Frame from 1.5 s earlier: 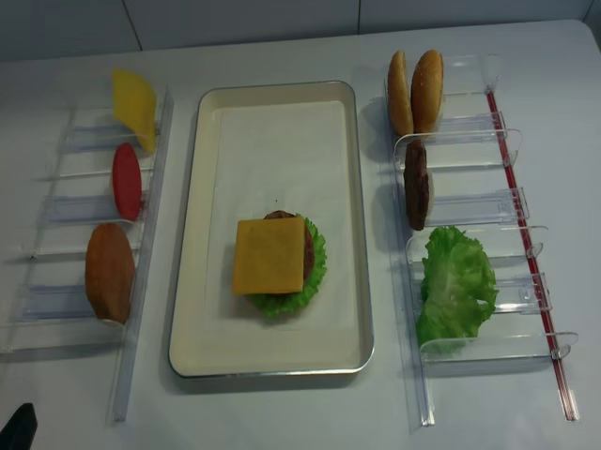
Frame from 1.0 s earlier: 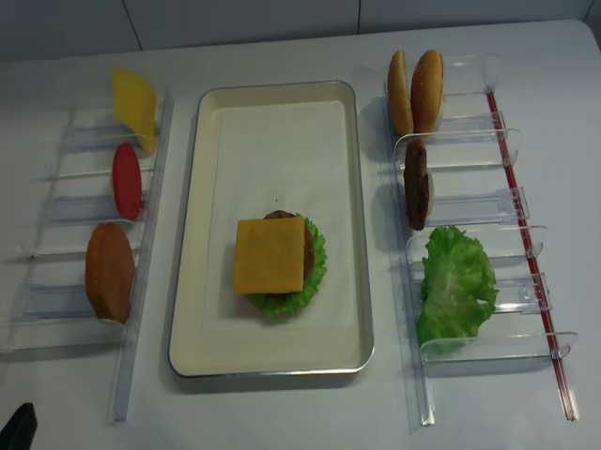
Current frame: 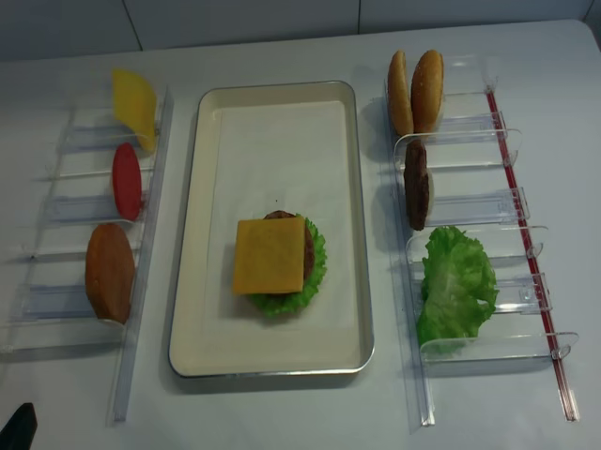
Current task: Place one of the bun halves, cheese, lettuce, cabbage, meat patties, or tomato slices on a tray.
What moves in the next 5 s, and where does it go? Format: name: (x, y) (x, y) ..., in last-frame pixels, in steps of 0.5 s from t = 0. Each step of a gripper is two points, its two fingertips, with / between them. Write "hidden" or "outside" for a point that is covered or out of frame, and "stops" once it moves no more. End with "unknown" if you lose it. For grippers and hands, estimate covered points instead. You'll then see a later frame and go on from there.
right gripper: outside outside outside outside (562, 381)/(599, 347) (550, 357)/(599, 302) (520, 281)/(592, 200) (489, 171)/(558, 91) (407, 137)/(466, 66) (358, 92)/(399, 54) (357, 71)/(387, 53)

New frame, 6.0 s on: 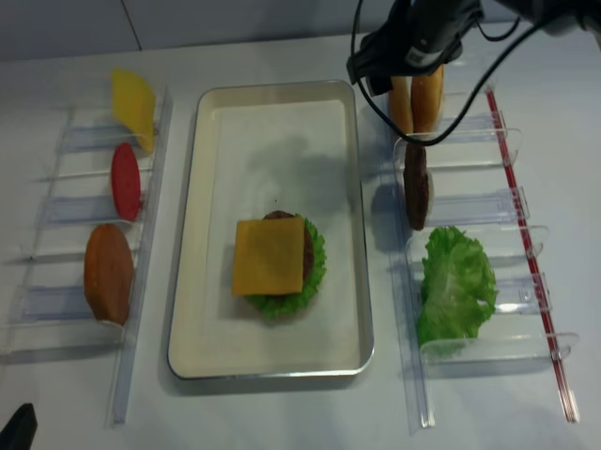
sesame bun half: (400, 96) (400, 96) (400, 96) (400, 82) (400, 65) (386, 72) (363, 95) (340, 117) (314, 155) (283, 217) (264, 234)
right gripper: (377, 91)/(411, 81) (377, 94)/(412, 83) (388, 85)/(407, 80) (389, 66)/(406, 62) (388, 46)/(405, 41) (379, 48)/(394, 47) (363, 66)/(377, 70) (348, 84)/(359, 94) (329, 122)/(341, 134) (297, 184)/(309, 195) (276, 200)/(288, 211)

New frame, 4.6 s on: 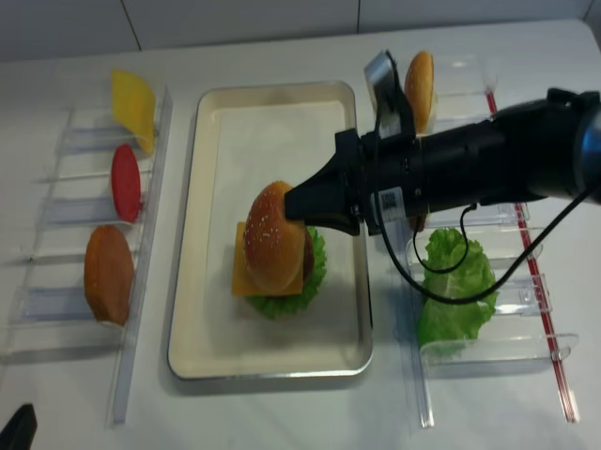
sesame bun half: (274, 236) (260, 233) (265, 232) (268, 233) (269, 236) (271, 239) (274, 241) stops
right gripper: (286, 202)/(299, 214) (272, 199)/(285, 210) (275, 198)/(288, 209) (278, 198)/(291, 211) (282, 200)/(296, 214) (285, 202)/(301, 217) (283, 205)/(309, 224) (288, 197)/(318, 221) (300, 157)/(331, 176) (305, 118)/(345, 122) outside

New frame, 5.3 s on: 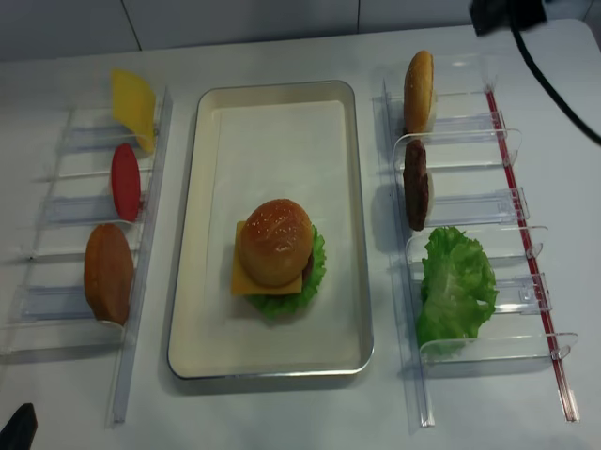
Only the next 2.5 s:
right gripper: outside (578, 180)/(599, 159) outside (598, 411)/(599, 394) outside outside

